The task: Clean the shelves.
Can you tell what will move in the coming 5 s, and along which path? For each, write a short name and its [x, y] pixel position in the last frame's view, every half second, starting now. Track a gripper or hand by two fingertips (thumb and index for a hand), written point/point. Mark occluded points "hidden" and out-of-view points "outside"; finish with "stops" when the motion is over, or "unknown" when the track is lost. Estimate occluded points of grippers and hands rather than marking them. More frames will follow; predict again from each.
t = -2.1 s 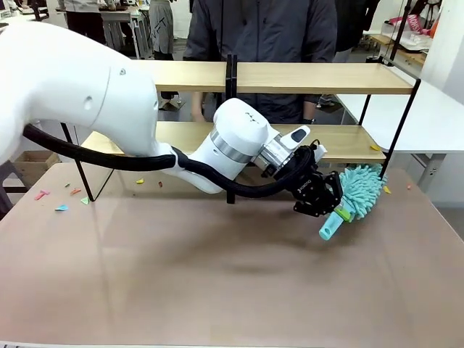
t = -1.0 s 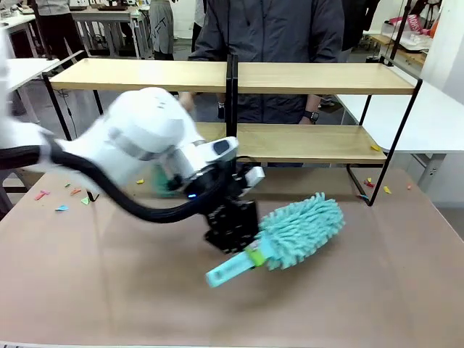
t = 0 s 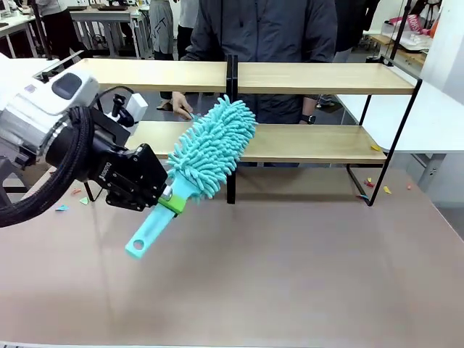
teal microfiber duster with handle: [196, 170] [199, 178] [241, 210] [292, 223] [301, 220] [314, 218] [333, 215] [352, 214] [363, 210] [359, 207] [344, 215]
blue paper scrap: [361, 196] [361, 196] [361, 196] [361, 196] [361, 196] [361, 196] hidden hidden hidden hidden [383, 202]
hand on the left: [192, 112]/[189, 119] [213, 130]/[208, 136] [207, 130]/[202, 136] [212, 129]/[207, 135] outside outside outside outside outside outside outside
robot's left gripper: [180, 207]/[177, 210] [184, 216]/[180, 219] [221, 246]/[217, 248] [273, 248]/[268, 251] [284, 248]/[279, 250] [310, 248]/[305, 250] [333, 251]/[329, 253] [358, 249]/[353, 250] [374, 237]/[369, 239] [368, 233]/[363, 235] [342, 244]/[337, 246]

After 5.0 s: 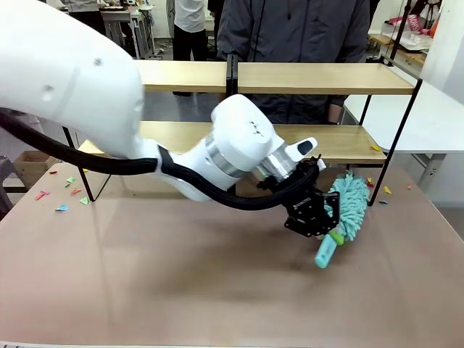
teal microfiber duster with handle: [344, 215] [317, 231] [239, 254] [247, 240] [145, 165] [56, 49] [26, 18] [22, 15] [22, 15] [22, 15] [57, 61]
robot's left gripper: [342, 244]/[337, 246] [296, 263]/[291, 265] [192, 287]/[190, 288] [198, 284]/[196, 285] [54, 218]/[57, 219] outside outside outside outside outside outside

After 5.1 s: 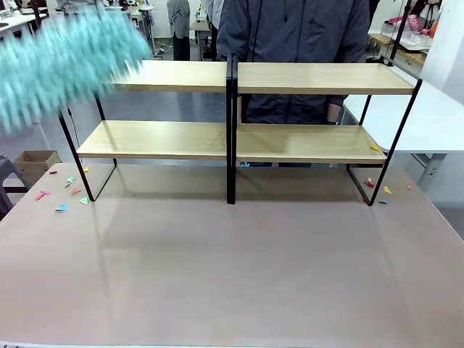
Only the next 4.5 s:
teal microfiber duster with handle: [64, 70] [81, 233] [89, 242] [109, 247] [112, 256] [120, 253] stops
robot's left gripper: outside outside outside [13, 274]/[19, 279] [30, 262]/[36, 270] [36, 216]/[32, 219] [9, 197]/[25, 205] outside outside outside
robot's right gripper: outside [447, 188]/[420, 169] [403, 209]/[379, 180] [380, 225]/[359, 192] [382, 219]/[361, 186] [382, 220]/[361, 187] [392, 203]/[373, 168] outside outside outside

